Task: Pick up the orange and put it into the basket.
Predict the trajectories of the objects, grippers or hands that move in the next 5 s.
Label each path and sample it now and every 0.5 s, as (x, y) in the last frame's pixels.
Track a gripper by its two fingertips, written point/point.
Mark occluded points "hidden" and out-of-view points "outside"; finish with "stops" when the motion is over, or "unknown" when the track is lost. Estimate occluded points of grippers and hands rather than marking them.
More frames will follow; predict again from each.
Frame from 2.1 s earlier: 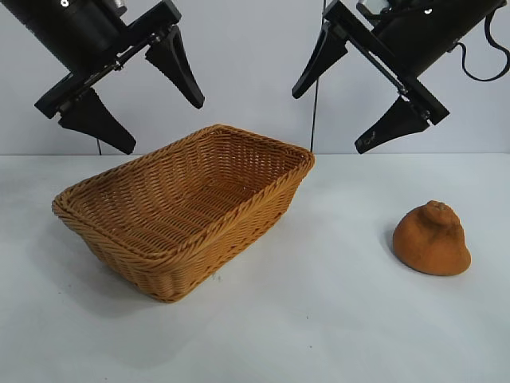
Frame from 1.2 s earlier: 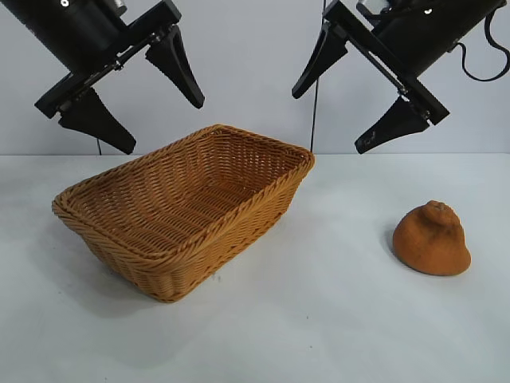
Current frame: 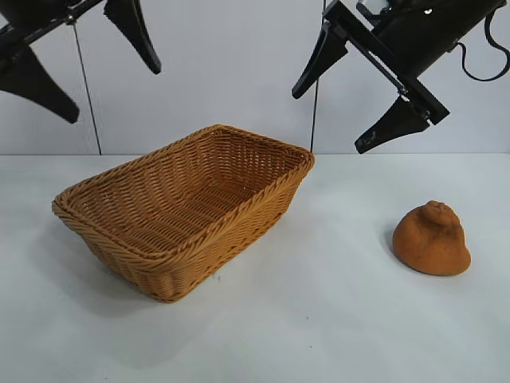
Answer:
brown wicker basket: (183, 210) (183, 210) (183, 210) (183, 211) (194, 192) (203, 179) (228, 208) (226, 221) stops
left gripper: (76, 120)/(158, 72) (39, 206)/(118, 143) (53, 265)/(124, 205) (90, 266)/(110, 239) (90, 224)/(101, 209) (87, 185)/(103, 186) (109, 195)/(130, 204) (103, 209)/(145, 210) (91, 153)/(157, 143) (27, 97)/(90, 95) outside

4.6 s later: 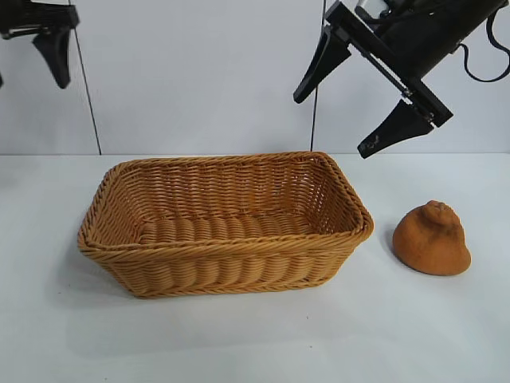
knobbed orange: (431, 240) (431, 240) (431, 240) (431, 240) (431, 240) (431, 240) (431, 240) (434, 237) (428, 157) (354, 93) (252, 95)
right gripper: (296, 101)/(361, 156) (297, 99)/(362, 153) (297, 97)/(363, 151) (331, 91)/(403, 129) (365, 85)/(444, 108) (392, 123)/(474, 139) (407, 195)/(488, 210) (416, 232)/(465, 233) (423, 156)/(454, 143) (349, 94)/(382, 78) (248, 98)/(280, 79)

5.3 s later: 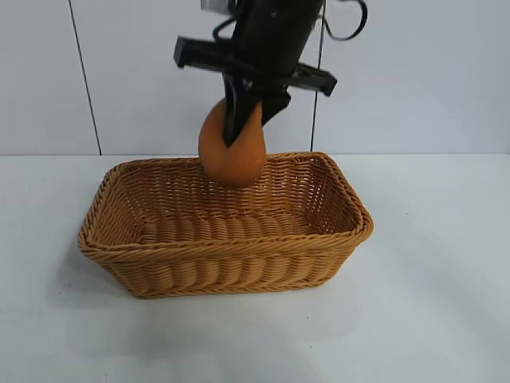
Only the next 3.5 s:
knobbed orange: (232, 142) (225, 220) (225, 226) stops
right gripper: (228, 146)/(256, 128) (212, 203)/(248, 193) (182, 104)/(258, 107) (288, 82)/(362, 87) (394, 61)/(466, 67) (397, 64)/(472, 72) (476, 159)/(507, 168) outside

